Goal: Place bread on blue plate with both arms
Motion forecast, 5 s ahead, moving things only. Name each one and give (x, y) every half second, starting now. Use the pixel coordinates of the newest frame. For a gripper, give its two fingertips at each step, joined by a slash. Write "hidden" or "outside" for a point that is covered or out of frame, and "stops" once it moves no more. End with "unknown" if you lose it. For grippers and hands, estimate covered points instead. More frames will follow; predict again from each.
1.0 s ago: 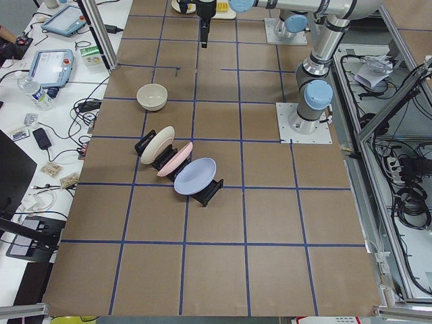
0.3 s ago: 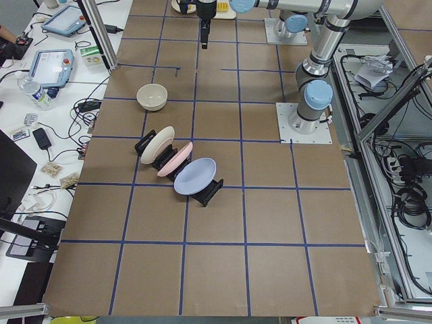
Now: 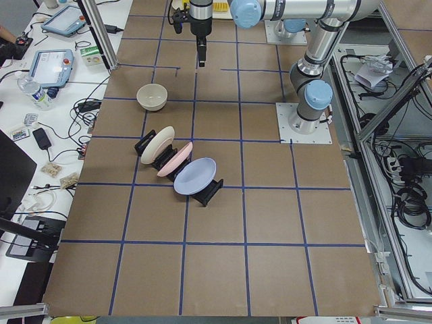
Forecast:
blue plate: (195, 176) (195, 176) (195, 176) (195, 176) (195, 176) (196, 177) (197, 177) (210, 165) (213, 138) (205, 102) (198, 71)
left gripper: (202, 67)/(202, 63) (207, 107)/(209, 102) (216, 162)/(222, 158) (215, 180)/(221, 175) (214, 196)/(220, 191) (214, 195)/(219, 191) (215, 191)/(218, 188) (223, 182)/(226, 180) (221, 157)/(224, 154) (210, 121)/(212, 118) (195, 90)/(197, 88)

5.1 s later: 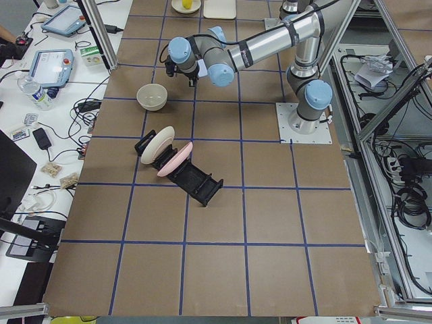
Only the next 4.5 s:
yellow ridged bread: hidden hidden hidden (196, 16) (199, 34) (201, 53) (201, 61) (202, 66) stops
left gripper: (192, 86)/(193, 84) (191, 85)/(191, 82) (189, 83)/(190, 81) (188, 82)/(188, 79) (192, 67)/(192, 64) (195, 52)/(195, 48) (201, 48)/(201, 44) (208, 48)/(208, 44) (205, 47)/(205, 43) (202, 45)/(202, 41)
right gripper: outside outside outside (197, 19)/(197, 15) (199, 37)/(199, 33) (200, 56)/(200, 52) (201, 64)/(201, 59) (202, 68)/(202, 63) (201, 58)/(201, 54) (201, 46)/(201, 41)

